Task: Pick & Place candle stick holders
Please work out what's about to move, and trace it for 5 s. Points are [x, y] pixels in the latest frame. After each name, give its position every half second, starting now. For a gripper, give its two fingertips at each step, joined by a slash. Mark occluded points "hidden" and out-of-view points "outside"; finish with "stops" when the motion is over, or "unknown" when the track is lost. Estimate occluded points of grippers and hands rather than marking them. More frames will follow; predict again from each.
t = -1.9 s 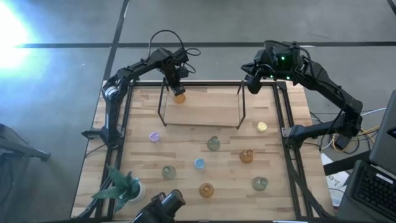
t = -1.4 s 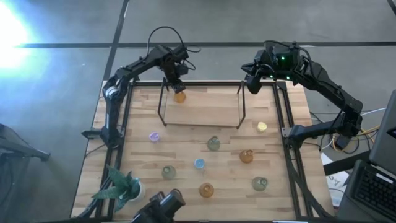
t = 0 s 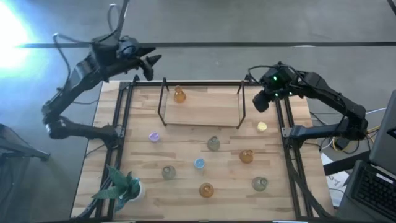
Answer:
robot's left gripper: [155, 48]/[161, 55] [143, 39]/[150, 46] [142, 38]/[149, 45] [142, 38]/[149, 45] [141, 38]/[148, 45] [141, 37]/[148, 45] [138, 37]/[145, 44] [142, 58]/[147, 67] [160, 89]/[163, 99] [170, 96]/[174, 105] [167, 90]/[172, 99]
robot's right gripper: [255, 98]/[255, 97] [249, 122]/[249, 122] [244, 129]/[244, 129] [240, 127]/[240, 127] [241, 121]/[241, 121] [242, 118]/[242, 118] [240, 114]/[240, 114] [249, 96]/[249, 96] [251, 100]/[251, 100] [239, 108]/[239, 108] [220, 121]/[220, 120]

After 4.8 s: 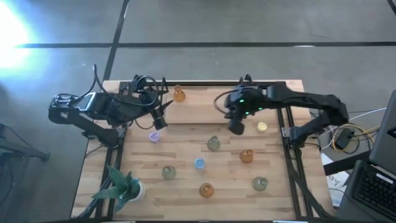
green glass candle holder: [213, 144] [213, 144] [213, 144] [213, 144] [214, 142] [209, 129] [206, 113] [207, 101] [206, 94] stops
robot's left gripper: [169, 91]/[173, 100] [166, 88]/[170, 96] [161, 84]/[165, 93] [160, 84]/[165, 93] [159, 83]/[164, 92] [159, 82]/[164, 91] [159, 79]/[164, 88] [156, 77]/[162, 86] stops
robot's right gripper: [224, 118]/[224, 118] [216, 128]/[216, 123] [216, 138]/[217, 132] [214, 140]/[214, 136] [214, 138]/[214, 138] [213, 129]/[213, 128] [210, 98]/[211, 97] [211, 91]/[211, 91] [207, 90]/[208, 89] stops

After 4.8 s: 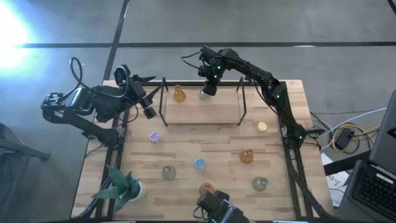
robot's left gripper: [156, 77]/[161, 85] [156, 77]/[161, 85] [156, 77]/[161, 85] [156, 77]/[161, 86] [156, 77]/[161, 86] [156, 77]/[161, 86] [158, 81]/[163, 90] [158, 89]/[162, 97] stops
robot's right gripper: [207, 89]/[207, 89] [206, 90]/[207, 88] [204, 89]/[205, 86] [203, 87]/[204, 84] [207, 80]/[208, 76] [230, 92]/[230, 89] [247, 114]/[247, 112] [256, 134]/[257, 132] [253, 145]/[254, 143] [251, 152]/[252, 150] [250, 154]/[251, 152]

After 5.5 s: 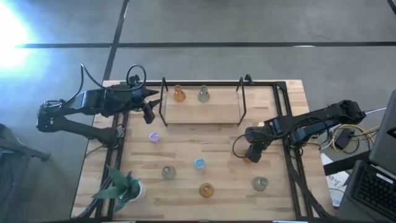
amber glass candle holder: [247, 156] [247, 156] [247, 155] [247, 155] [247, 155] [247, 155] [243, 153] [234, 123] [227, 100] [226, 94] [227, 96]
robot's right gripper: [250, 153]/[251, 152] [250, 152]/[250, 152] [252, 147]/[252, 147] [252, 150]/[254, 147] [250, 152]/[252, 149] [251, 151]/[251, 150] [245, 148]/[246, 148] [236, 118]/[237, 117] [229, 94]/[230, 93] [226, 87]/[226, 87] [228, 92]/[228, 91]

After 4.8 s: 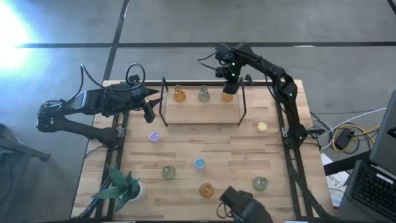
robot's right gripper: [228, 90]/[228, 90] [226, 91]/[226, 91] [225, 90]/[225, 90] [226, 90]/[226, 89] [226, 90]/[226, 88] [226, 90]/[226, 87] [226, 88]/[227, 84] [233, 77]/[234, 74] [257, 90]/[258, 87] [265, 114]/[268, 110] [258, 125]/[263, 120]

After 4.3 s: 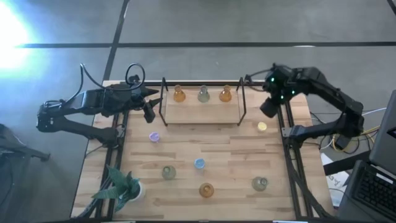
robot's right gripper: [266, 106]/[268, 104] [261, 121]/[265, 115] [259, 132]/[265, 126] [256, 127]/[264, 120] [257, 130]/[266, 124] [256, 130]/[264, 126] [256, 128]/[263, 125] [256, 111]/[263, 107] [241, 91]/[247, 86] [225, 93]/[229, 87] [216, 101]/[218, 94]

